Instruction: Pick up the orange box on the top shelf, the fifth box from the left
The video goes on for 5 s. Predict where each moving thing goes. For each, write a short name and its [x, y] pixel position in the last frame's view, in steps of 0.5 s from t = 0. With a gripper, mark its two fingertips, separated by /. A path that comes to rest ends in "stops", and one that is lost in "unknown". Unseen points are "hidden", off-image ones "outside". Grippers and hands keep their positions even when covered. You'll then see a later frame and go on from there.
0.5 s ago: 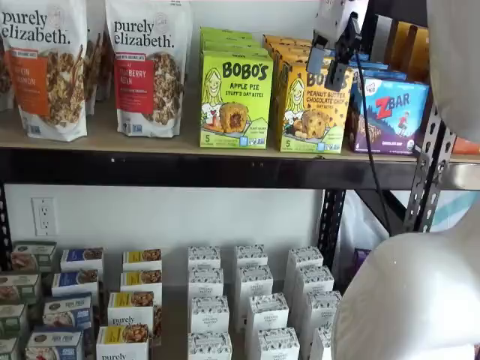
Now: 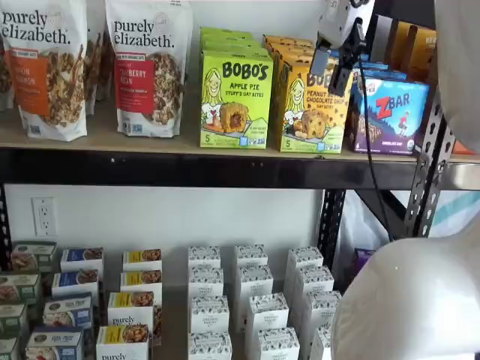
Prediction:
robot gripper: [317, 74]/[336, 94] [313, 61]/[329, 84] [310, 49]/[323, 74] [312, 47]/[324, 72] [314, 49]/[328, 74] [313, 56]/[329, 78] [311, 64]/[325, 86] [310, 67]/[325, 91] [311, 68]/[325, 92] [310, 71]/[324, 95] [310, 74]/[323, 98]

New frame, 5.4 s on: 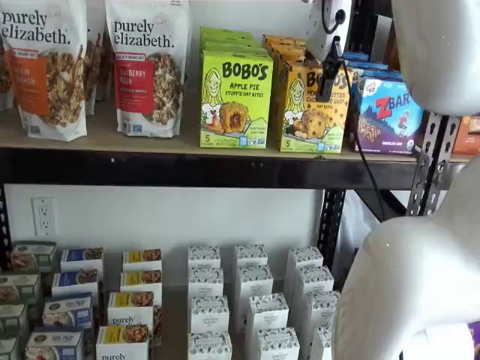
orange Bobo's peanut butter chocolate chip box: [313, 107] [313, 107] [314, 107] [314, 107] [314, 107] [313, 106] [317, 104] [325, 101] [333, 101] [336, 108] [337, 115]
robot gripper: [309, 76]/[323, 101] [312, 82]/[321, 102] [314, 87]/[319, 102] [314, 88]/[318, 102] [314, 87]/[317, 102] [313, 85]/[317, 99] [318, 82]/[322, 96] [324, 79]/[329, 93] [332, 78]/[336, 93] [336, 84]/[340, 99] [338, 91]/[342, 108]

